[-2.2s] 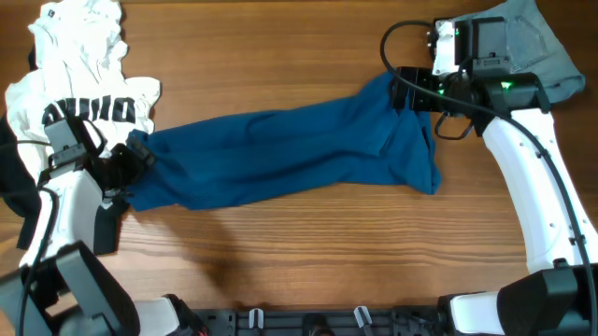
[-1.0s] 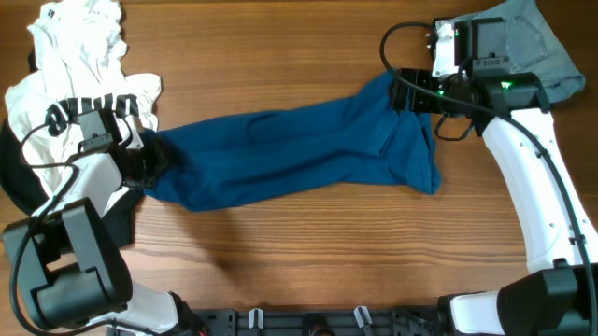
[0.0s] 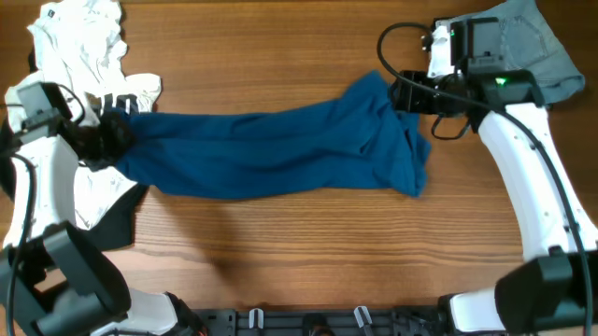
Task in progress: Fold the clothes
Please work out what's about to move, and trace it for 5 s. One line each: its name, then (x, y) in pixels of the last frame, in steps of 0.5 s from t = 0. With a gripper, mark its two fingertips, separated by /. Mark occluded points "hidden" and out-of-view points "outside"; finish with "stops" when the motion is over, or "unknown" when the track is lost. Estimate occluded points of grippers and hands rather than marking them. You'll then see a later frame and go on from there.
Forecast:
blue shirt: (286, 147) (295, 147) (305, 147) (314, 148) (320, 148) stops
robot's left gripper: (133, 138)/(133, 138) (124, 133)/(125, 132) (186, 108)/(188, 108) (259, 123)/(260, 123) (264, 124)/(304, 123) (235, 101)/(240, 100) (241, 130)/(241, 130) (267, 139)/(267, 139) (302, 146)/(302, 146) (330, 165)/(330, 165) (304, 164)/(345, 168)
robot's right gripper: (391, 94)/(424, 96) (370, 123)/(370, 123) (370, 122)/(370, 122) (372, 120)/(372, 120) (372, 120)/(372, 120) (372, 120)/(372, 120) (372, 121)/(373, 121) (373, 122)/(373, 122) (383, 119)/(384, 119) (390, 119)/(392, 120) (398, 110)/(426, 123)

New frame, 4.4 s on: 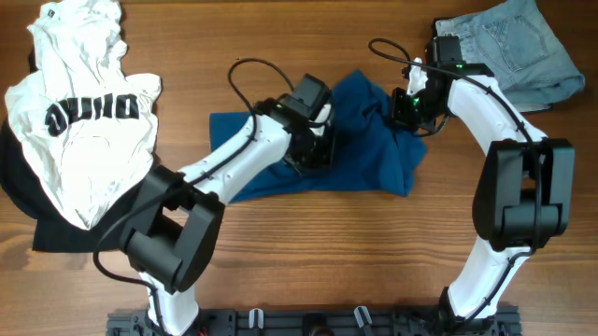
blue shirt: (321, 147) (321, 147) (321, 147) (321, 148) (329, 146) (364, 138) (323, 147) (299, 153) (299, 155) (298, 156) (294, 156)
robot's left gripper: (327, 163)/(327, 163) (311, 165)/(347, 168) (258, 112)/(307, 112) (200, 108)/(251, 100) (196, 110)/(247, 102) (169, 109)/(219, 95) (112, 116)/(160, 91) (107, 118)/(154, 93) (107, 105)/(153, 79) (107, 106)/(153, 81) (119, 119)/(163, 96)
robot's right gripper: (388, 120)/(388, 120) (399, 108)/(427, 123) (396, 119)/(429, 127) (373, 118)/(401, 126) (383, 129)/(384, 129) (421, 103)/(422, 103) (328, 114)/(329, 114) (271, 146)/(292, 142) (268, 174)/(286, 163) (274, 157)/(302, 140) (297, 150)/(317, 141)

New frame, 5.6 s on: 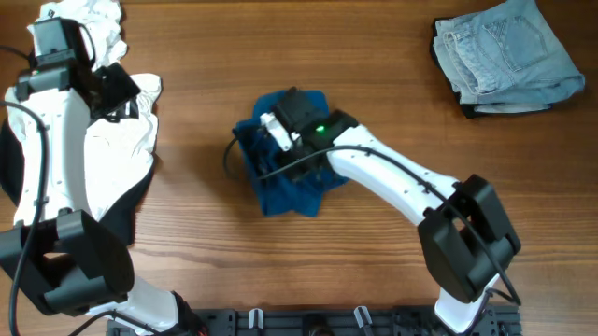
blue shirt: (290, 156) (289, 155) (288, 155) (297, 152) (332, 133) (347, 126) (347, 126) (347, 126) (357, 122) (358, 102) (398, 58)
robot's left gripper: (86, 120)/(126, 91) (86, 123)/(126, 94) (90, 118)/(130, 89) (90, 120)/(130, 91) (96, 120)/(136, 91) (97, 123)/(137, 94) (97, 123)/(137, 94) (97, 123)/(137, 94) (98, 123)/(137, 94) (101, 126)/(140, 98) (103, 128)/(142, 100)
robot's right gripper: (278, 168)/(295, 153) (267, 158)/(300, 133) (298, 133)/(333, 119) (307, 140)/(343, 128) (358, 110)/(397, 106) (302, 109)/(343, 93) (302, 144)/(339, 129) (307, 145)/(340, 128) (334, 130)/(335, 129) (348, 91)/(351, 90) (396, 41)/(399, 41)

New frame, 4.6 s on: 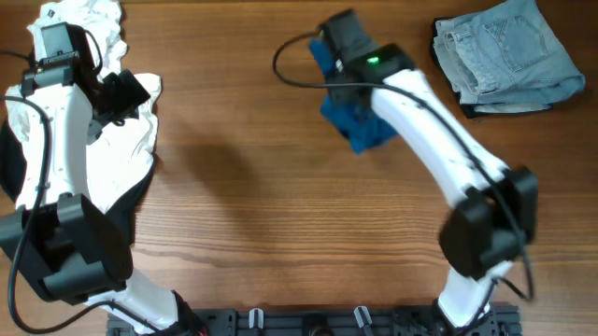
blue shirt: (358, 97) (408, 49) (547, 9) (542, 20) (537, 30) (529, 38) (516, 47) stops
robot's left gripper: (102, 128)/(141, 100) (103, 127)/(142, 99) (103, 126)/(141, 98) (103, 123)/(141, 95) (106, 117)/(143, 88) stops
robot's right gripper: (351, 74)/(354, 74) (418, 28)/(422, 28) outside outside (512, 26)/(523, 21) (428, 42)/(473, 31) outside (506, 9)/(555, 15) (490, 37)/(532, 45) (501, 3)/(560, 1) (468, 5)/(528, 2)

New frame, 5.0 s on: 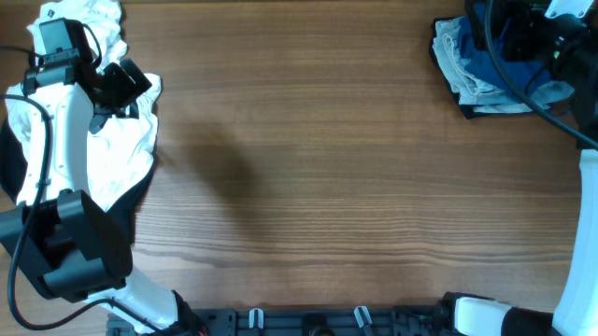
robot's left gripper: (108, 114)/(144, 85) (108, 114)/(144, 85) (108, 114)/(144, 85) (108, 114)/(144, 85) (108, 114)/(144, 85) (108, 114)/(144, 85) (108, 114)/(144, 85) (109, 112)/(146, 84) (87, 52)/(149, 42) (140, 135)/(195, 142) (156, 166)/(207, 174)
robot's right gripper: (468, 5)/(528, 2) (462, 7)/(520, 5) (444, 108)/(506, 97) (415, 178)/(466, 167) (415, 179)/(464, 170) (422, 176)/(473, 171) stops

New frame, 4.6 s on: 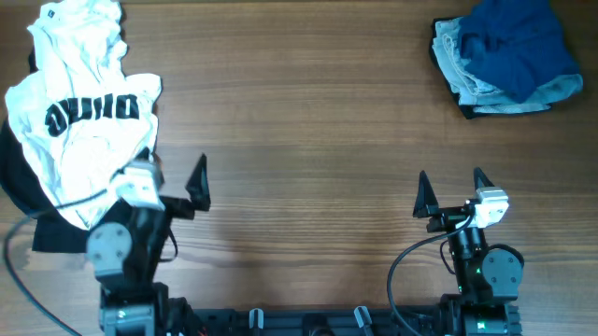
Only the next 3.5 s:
robot's left gripper: (149, 149)/(201, 156) (157, 169)/(208, 177) (154, 176)/(204, 180) stops

